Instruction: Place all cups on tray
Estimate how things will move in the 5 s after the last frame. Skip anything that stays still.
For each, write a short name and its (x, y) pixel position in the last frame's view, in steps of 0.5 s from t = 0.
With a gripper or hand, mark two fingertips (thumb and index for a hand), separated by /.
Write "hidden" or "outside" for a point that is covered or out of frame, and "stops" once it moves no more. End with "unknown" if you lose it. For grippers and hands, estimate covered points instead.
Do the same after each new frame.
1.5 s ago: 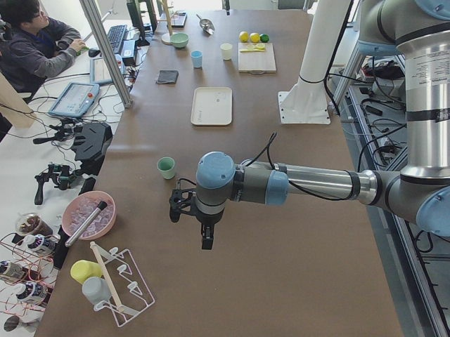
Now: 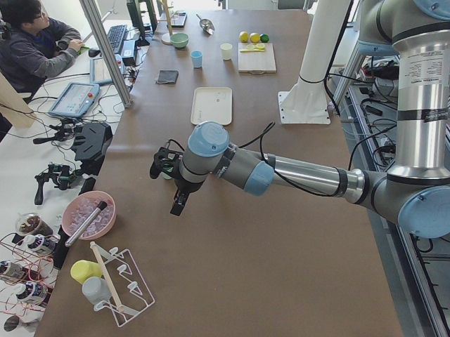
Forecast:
green cup: (167, 168) (167, 168) (167, 168) (167, 168) (167, 169) (168, 165) (170, 159) (178, 140) (190, 115) (194, 111) (198, 111)
robot's left gripper: (175, 212)/(184, 188) (167, 199)/(179, 176) (167, 179)/(179, 158) (159, 174)/(169, 155) (157, 172)/(166, 157) (160, 175)/(166, 167) (166, 171)/(168, 169) (165, 143)/(165, 142) (186, 118)/(187, 117) (197, 115)/(197, 115) (197, 115)/(198, 111)
robot's right gripper: (220, 8)/(217, 2) (213, 3)/outside (207, 9)/(205, 3) (203, 26)/(204, 20) (204, 31)/(205, 25) (205, 33)/(205, 27) (205, 33)/(206, 27) (205, 34)/(206, 28) (205, 37)/(205, 31) (197, 41)/(197, 34) (191, 41)/(192, 34)

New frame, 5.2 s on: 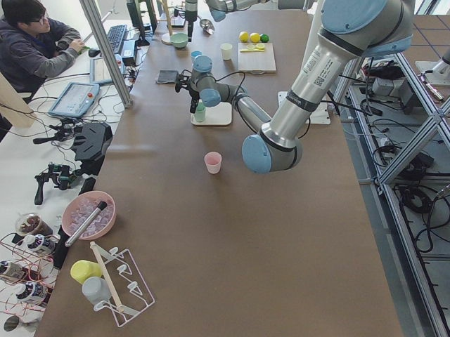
blue cup: (197, 59) (197, 59) (197, 59) (195, 59) (191, 61) (195, 76) (198, 84) (199, 86) stops
hand (in image) on the left: outside outside outside (42, 12)/(35, 16) (46, 8)/(35, 11) (44, 11)/(36, 7) (45, 11)/(37, 4) (48, 9)/(38, 2) stops
robot's left gripper: (193, 113)/(195, 104) (176, 112)/(181, 97) (171, 114)/(177, 98) (166, 117)/(173, 102) (165, 138)/(173, 122) (170, 158)/(179, 142) (170, 160)/(179, 144) (172, 166)/(180, 149) (186, 171)/(193, 155) (201, 173)/(207, 158) (212, 173)/(215, 166)
robot's right gripper: (191, 42)/(191, 35) (194, 50)/(195, 43) (198, 55)/(198, 49) (196, 54)/(196, 54) (191, 56)/(191, 55) (195, 71)/(195, 71) (201, 82)/(201, 81) (199, 81)/(202, 75) (194, 60)/(198, 52) (195, 41)/(197, 34) (197, 35)/(198, 27)

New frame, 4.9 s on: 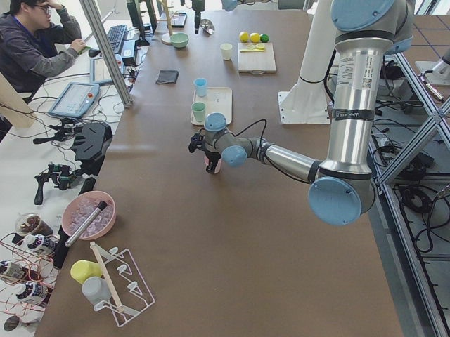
pink cup: (213, 162) (215, 151) (218, 135) (222, 111) stops
cream cup: (226, 51) (226, 51) (226, 51) (226, 51) (226, 51) (226, 51) hidden hidden hidden (217, 61) (220, 72)
robot's left gripper: (211, 174)/(215, 164) (214, 161)/(215, 160) (214, 130)/(214, 129) (221, 115)/(221, 114) (221, 115)/(221, 112) (213, 106)/(216, 95) (206, 102)/(211, 89) (205, 102)/(210, 90) (204, 102)/(209, 90) (192, 118)/(201, 105) (185, 135)/(195, 122)
robot's right gripper: (197, 35)/(198, 28) (202, 33)/(201, 26) (210, 34)/(209, 26) (216, 34)/(215, 27) (221, 33)/(220, 27) (223, 38)/(223, 31) (227, 45)/(227, 38) (229, 49)/(229, 45) (225, 49)/(225, 49) (219, 55)/(219, 55) (223, 72)/(223, 72)

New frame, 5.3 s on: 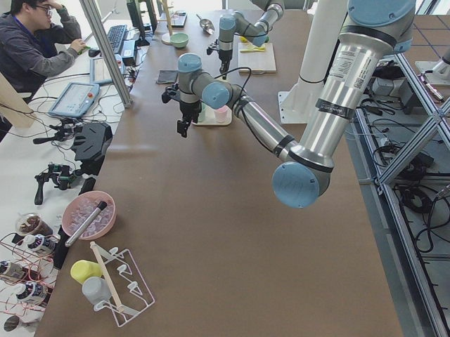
robot's left gripper: (184, 137)/(195, 124) (184, 138)/(194, 125) (190, 159)/(198, 145) (184, 202)/(192, 184) (180, 241)/(190, 216) (189, 255)/(197, 228) (193, 257)/(200, 230) (196, 257)/(203, 230) (200, 256)/(207, 229) stops
robot's right gripper: (224, 80)/(224, 80) (219, 79)/(222, 74) (212, 62)/(215, 55) (210, 39)/(210, 32) (210, 15)/(208, 8) (224, 12)/(223, 5) (227, 13)/(226, 6) stops

